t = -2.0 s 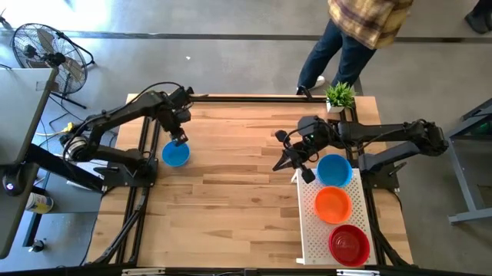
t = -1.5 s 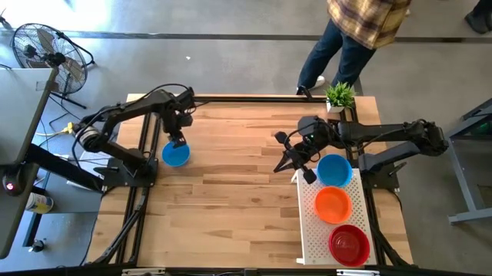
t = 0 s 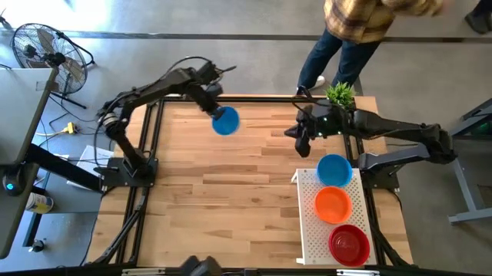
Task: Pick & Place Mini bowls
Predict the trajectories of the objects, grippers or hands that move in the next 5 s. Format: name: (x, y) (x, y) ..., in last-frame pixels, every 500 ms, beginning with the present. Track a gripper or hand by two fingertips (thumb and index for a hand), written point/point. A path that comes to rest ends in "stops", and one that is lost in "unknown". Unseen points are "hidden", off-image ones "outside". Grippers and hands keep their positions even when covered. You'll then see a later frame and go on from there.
blue mini bowl: (225, 121) (246, 131) (249, 138) (248, 139) (249, 142) (251, 143) (256, 140) (267, 132) (295, 142) (317, 164) (328, 167)
robot's left gripper: (217, 115)/(217, 115) (241, 123)/(241, 123) (245, 130)/(245, 130) (242, 131)/(242, 131) (244, 133)/(244, 133) (245, 134)/(246, 134) (246, 120)/(247, 126) (239, 117)/(239, 119) (219, 114)/(219, 115) stops
robot's right gripper: (284, 135)/(284, 134) (278, 142)/(278, 136) (266, 150)/(264, 144) (260, 150)/(257, 145) (262, 152)/(258, 146) (262, 152)/(262, 152) (264, 152)/(264, 152) (269, 148)/(269, 148) (297, 157)/(297, 157) (322, 183)/(322, 183) (334, 185)/(334, 185)

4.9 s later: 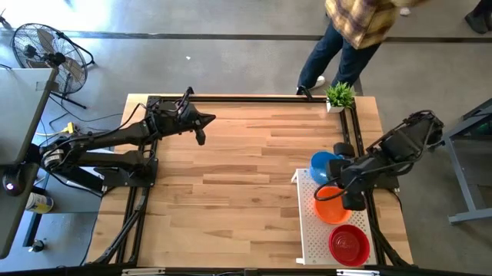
robot's left gripper: (215, 116)/(216, 116) (215, 116)/(215, 116) (215, 116)/(215, 116) (216, 117)/(216, 117) (216, 118)/(216, 118) (216, 118)/(216, 118) (216, 119)/(216, 119) (203, 127)/(203, 127) (189, 129)/(189, 129) stops
robot's right gripper: (330, 184)/(330, 184) (338, 182)/(338, 182) (335, 185)/(335, 184) (334, 187)/(333, 186) (332, 189)/(331, 183) (302, 159)/(302, 158) (292, 125)/(292, 124) (312, 121)/(312, 121) (318, 125)/(318, 125) stops

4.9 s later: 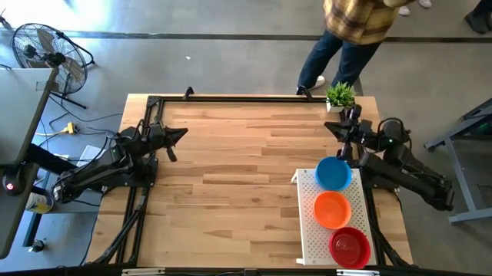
hand on the left: outside outside outside outside outside outside outside outside outside (17, 233)/(10, 216) (21, 199)/(6, 182)
robot's right gripper: (324, 123)/(324, 123) (312, 124)/(312, 124) (314, 118)/(314, 118) (310, 127)/(310, 127) (311, 125)/(311, 125) (315, 129)/(315, 129) stops

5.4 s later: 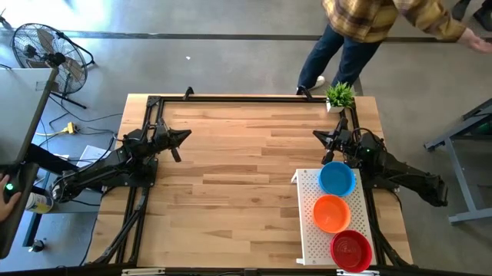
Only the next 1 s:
hand on the right: (481, 51)/(490, 51) (436, 53)/(441, 56) (401, 55)/(401, 61)

